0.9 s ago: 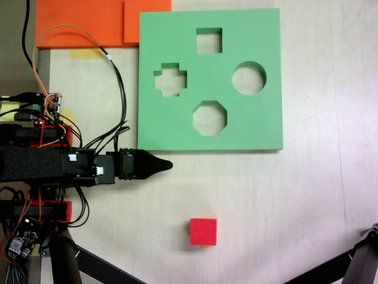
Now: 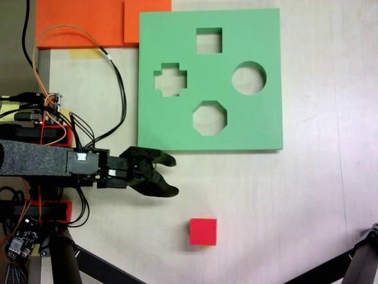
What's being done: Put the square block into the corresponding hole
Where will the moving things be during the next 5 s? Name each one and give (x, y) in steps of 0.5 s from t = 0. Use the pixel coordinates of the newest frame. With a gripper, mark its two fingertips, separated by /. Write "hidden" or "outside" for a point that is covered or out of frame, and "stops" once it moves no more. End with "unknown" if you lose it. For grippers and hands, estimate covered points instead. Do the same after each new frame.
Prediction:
red square block: (203, 231) (203, 231) (203, 231) (203, 231) (203, 231) (203, 231) (192, 224) (189, 132) (196, 55) (200, 45) (204, 38)
gripper: (180, 191)/(176, 172) (154, 197)/(156, 180) (179, 247)/(175, 207) (197, 258)/(194, 219) (201, 254)/(200, 224) (195, 248)/(197, 224) (186, 240)/(187, 218) (179, 152)/(179, 129) (190, 75)/(190, 52) (202, 59)/(201, 38) (203, 56)/(202, 34)

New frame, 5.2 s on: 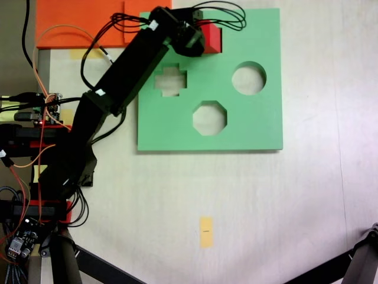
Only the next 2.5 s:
gripper: (203, 57)/(202, 36) (206, 59)/(205, 38) (207, 66)/(206, 30) (219, 71)/(190, 42) (248, 141)/(221, 143) (176, 164)/(159, 168)

